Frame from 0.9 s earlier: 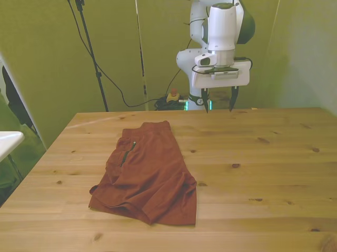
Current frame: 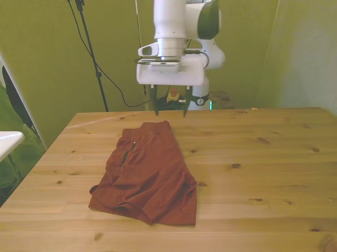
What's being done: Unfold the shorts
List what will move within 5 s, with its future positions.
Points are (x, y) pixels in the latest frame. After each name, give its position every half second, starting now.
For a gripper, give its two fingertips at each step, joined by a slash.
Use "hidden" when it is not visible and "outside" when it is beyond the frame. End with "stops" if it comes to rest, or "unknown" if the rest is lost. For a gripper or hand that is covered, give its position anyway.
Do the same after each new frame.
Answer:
rust-red shorts: (148, 177) (148, 177) (148, 177) (148, 177) (148, 177) (149, 177) (149, 178) (153, 179) (164, 179) (168, 181) (168, 182)
gripper: (157, 114)/(182, 116) (109, 139)/(130, 143) (100, 160)/(119, 167) (106, 171)/(124, 178) (112, 175)/(123, 179) (116, 177)/(120, 178) (126, 165)/(126, 165) (181, 148)/(181, 148) (240, 158)/(240, 158) (254, 172)/(255, 172) (244, 153)/(256, 153)

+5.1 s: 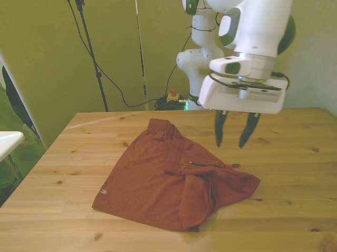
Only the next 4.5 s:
rust-red shorts: (168, 182) (168, 182) (168, 182) (167, 182) (167, 182) (165, 183) (167, 183) (175, 179) (185, 173) (188, 171)
gripper: (228, 146)/(245, 146) (163, 147)/(189, 145) (163, 161)/(188, 156) (159, 169)/(184, 165) (161, 172)/(182, 168) (168, 171)/(177, 169) (175, 168)/(176, 168) (209, 145)/(209, 145) (231, 122)/(231, 122) (232, 125)/(233, 125)

